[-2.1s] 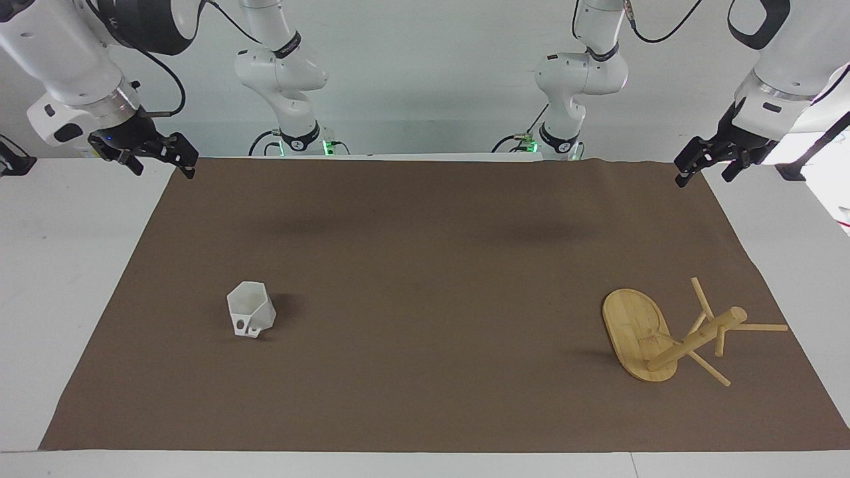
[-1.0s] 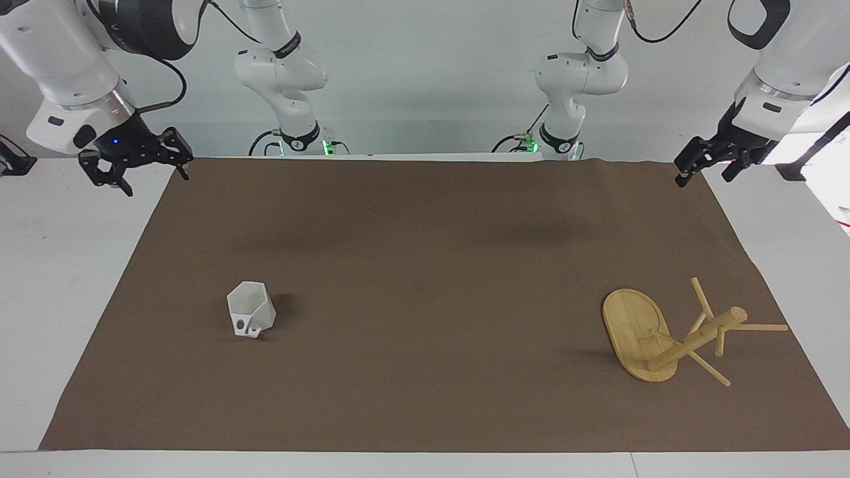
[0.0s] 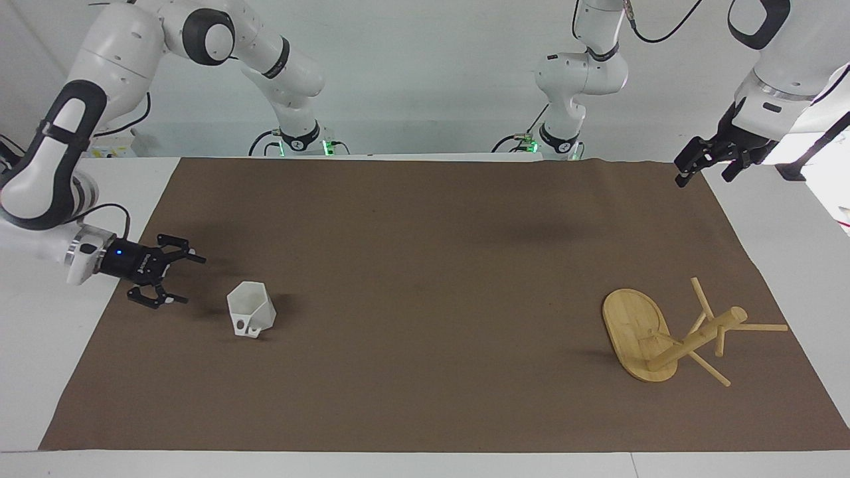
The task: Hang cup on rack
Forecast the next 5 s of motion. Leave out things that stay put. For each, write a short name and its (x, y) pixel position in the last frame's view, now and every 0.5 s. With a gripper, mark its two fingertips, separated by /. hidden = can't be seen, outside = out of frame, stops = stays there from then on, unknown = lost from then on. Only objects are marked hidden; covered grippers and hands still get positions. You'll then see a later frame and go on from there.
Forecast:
white faceted cup: (251, 309) (251, 309) (251, 309) (251, 309) (252, 308) (254, 307) (257, 304) (265, 298) (330, 277) (419, 271) (479, 258)
robot's left gripper: (684, 182)/(727, 177) (684, 182)/(727, 177) (684, 182)/(727, 177) (684, 182)/(727, 177) (677, 182)/(721, 178) (678, 183)/(722, 178) (680, 185)/(724, 180) (680, 185)/(724, 180) (675, 188)/(719, 183) (572, 218)/(613, 209) (482, 249)/(522, 237)
robot's right gripper: (191, 301)/(207, 264) (221, 315)/(234, 280) (228, 321)/(242, 285) (243, 327)/(257, 292) (249, 326)/(262, 291) (254, 325)/(267, 291) (264, 326)/(276, 292) (279, 317)/(287, 290) (338, 297)/(341, 267) (441, 295)/(443, 264) (491, 278)/(492, 248)

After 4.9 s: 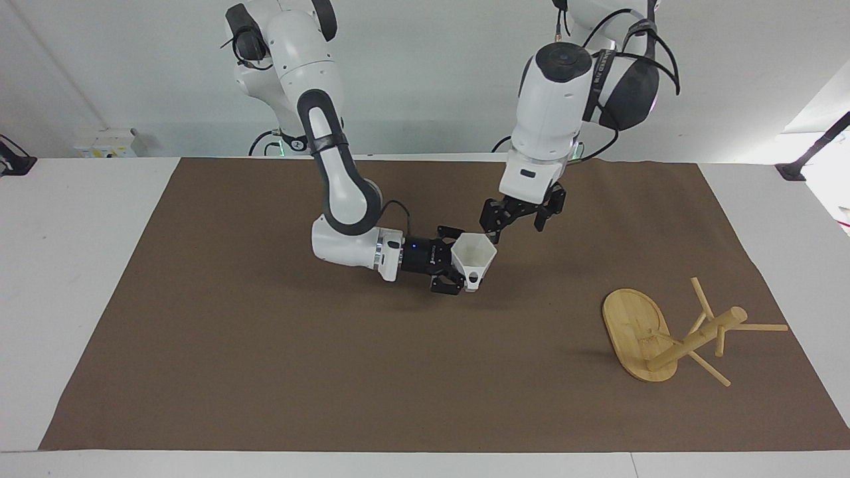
white faceted cup: (474, 260) (493, 254) (490, 255) (490, 255) (487, 256) (496, 265) (521, 285) (565, 305) (605, 313) (633, 326) (645, 332)
robot's left gripper: (497, 241)/(537, 229) (479, 250)/(517, 236) (490, 243)/(526, 225) (489, 246)/(512, 233) (500, 241)/(502, 240) (501, 244)/(503, 243) (531, 266)/(533, 264) (569, 288)/(570, 287) (609, 293)/(610, 292) (626, 307)/(626, 307) (642, 310)/(642, 309)
robot's right gripper: (484, 280)/(485, 251) (502, 270)/(503, 241) (499, 273)/(501, 243) (499, 273)/(501, 244) (497, 274)/(500, 245) (492, 279)/(496, 242) (434, 288)/(442, 250) (310, 281)/(317, 243) (245, 247)/(264, 208) (179, 197)/(218, 166) (157, 171)/(207, 158)

